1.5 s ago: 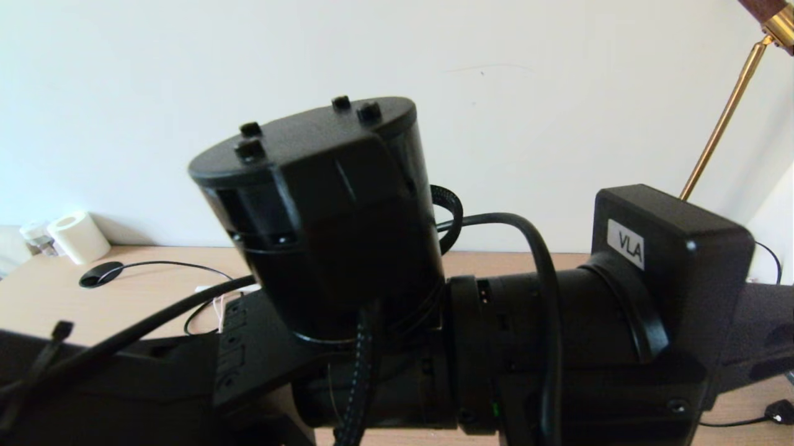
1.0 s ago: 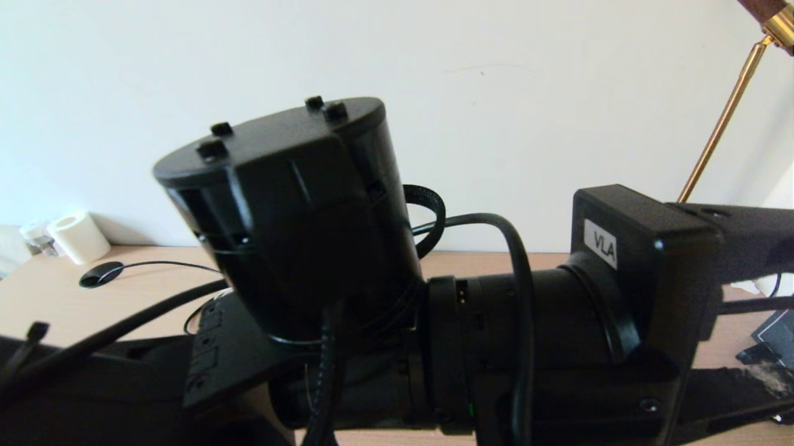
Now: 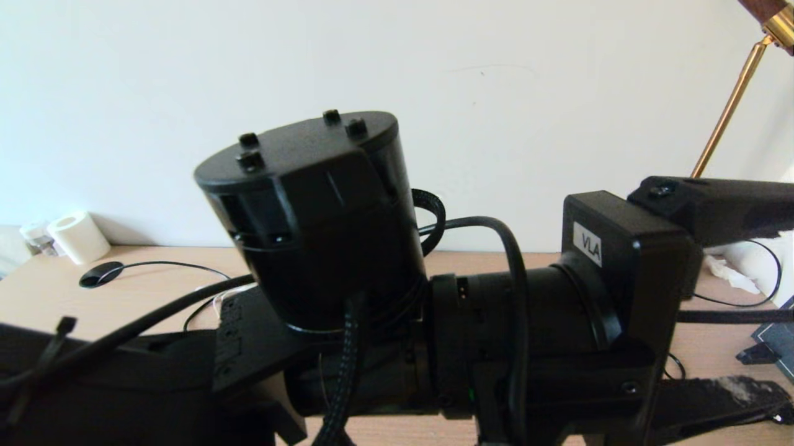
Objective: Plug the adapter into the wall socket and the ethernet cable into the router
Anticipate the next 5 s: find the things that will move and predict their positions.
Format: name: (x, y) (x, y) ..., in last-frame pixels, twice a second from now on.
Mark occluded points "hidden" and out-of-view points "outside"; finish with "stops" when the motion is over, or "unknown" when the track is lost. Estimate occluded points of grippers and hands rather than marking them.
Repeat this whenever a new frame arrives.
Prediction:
black ethernet cable: (323, 341) (323, 341) (323, 341) (319, 341) (311, 339) (293, 329) (259, 318) (229, 322) (212, 324) (201, 327) (196, 329)
robot's left gripper: (749, 316) (758, 319) (782, 334) (741, 334) (720, 323) (567, 265) (413, 188) (344, 232) (314, 259) (307, 280) (297, 306)

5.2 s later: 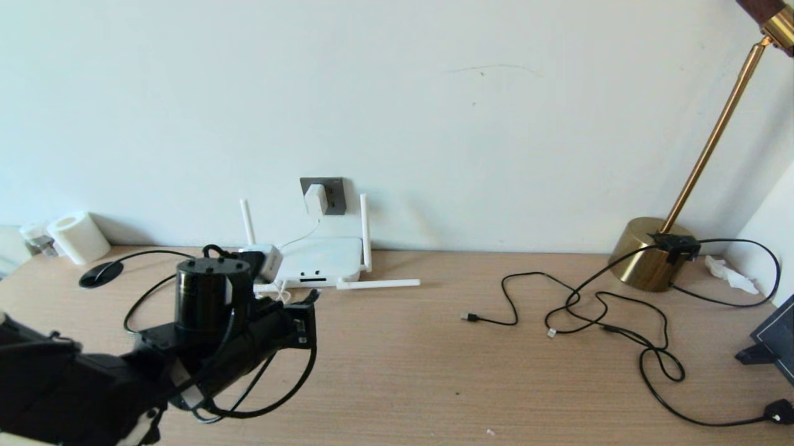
black ethernet cable: (196, 328) (195, 325) (199, 323) (203, 322) (205, 320) (205, 318) stops

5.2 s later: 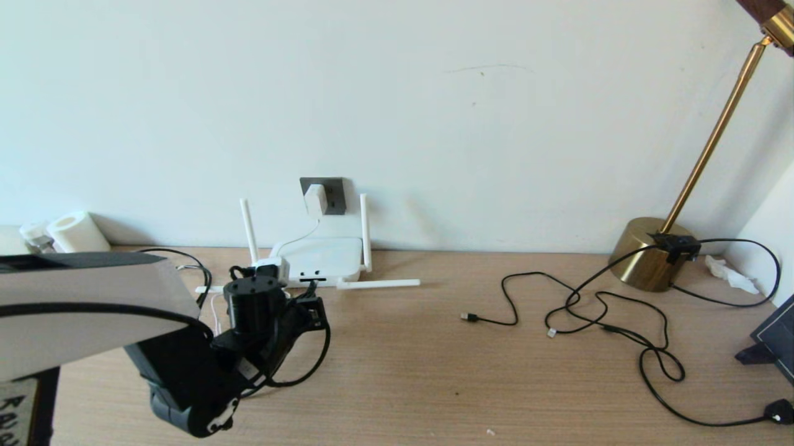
black ethernet cable: (207, 313) (207, 313) (207, 313) (207, 313) (207, 313) (207, 313) (206, 313) (204, 311) (201, 311) (193, 310) (184, 312)
robot's left gripper: (303, 297) (304, 296) (304, 297) (304, 296) (304, 296) (304, 296) (304, 294) (299, 292) (297, 283) (283, 273) (261, 267)

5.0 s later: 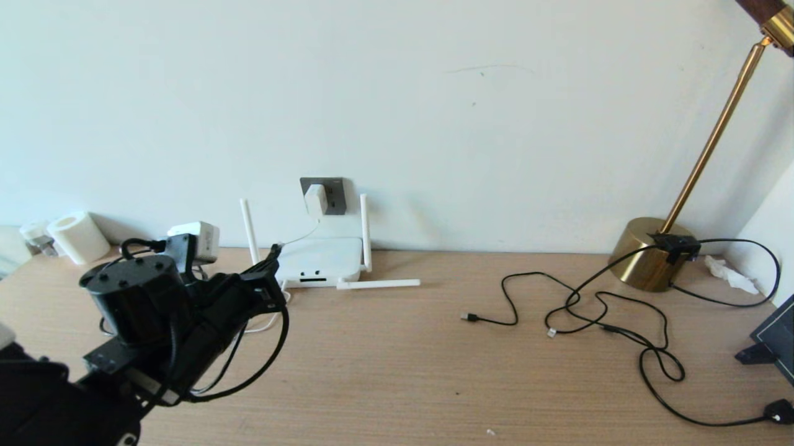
black ethernet cable: (184, 312) (189, 314) (195, 316) stops
robot's left gripper: (261, 267) (265, 292) (290, 295) (295, 304) (296, 310) (297, 309) (298, 306) (300, 300) stops

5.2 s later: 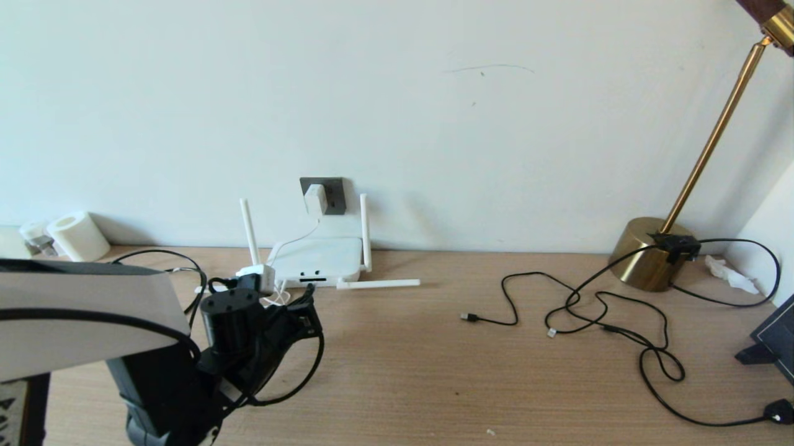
robot's left gripper: (300, 302) (301, 306) (301, 309) (300, 312) (300, 312) (300, 312) (301, 309) (301, 310) (301, 310) (304, 311) (298, 325)

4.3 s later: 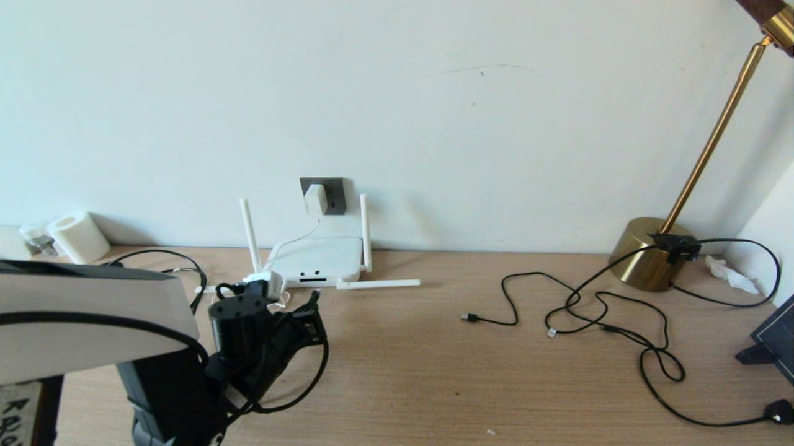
black ethernet cable: (202, 318) (202, 321) (201, 323) (200, 325) (197, 327) (192, 331) (183, 333) (175, 331) (178, 334) (182, 336) (184, 337)
robot's left gripper: (305, 309) (301, 317) (299, 328) (316, 324) (315, 321) (308, 340) (291, 342) (285, 340) (284, 350) (286, 357) (287, 361)

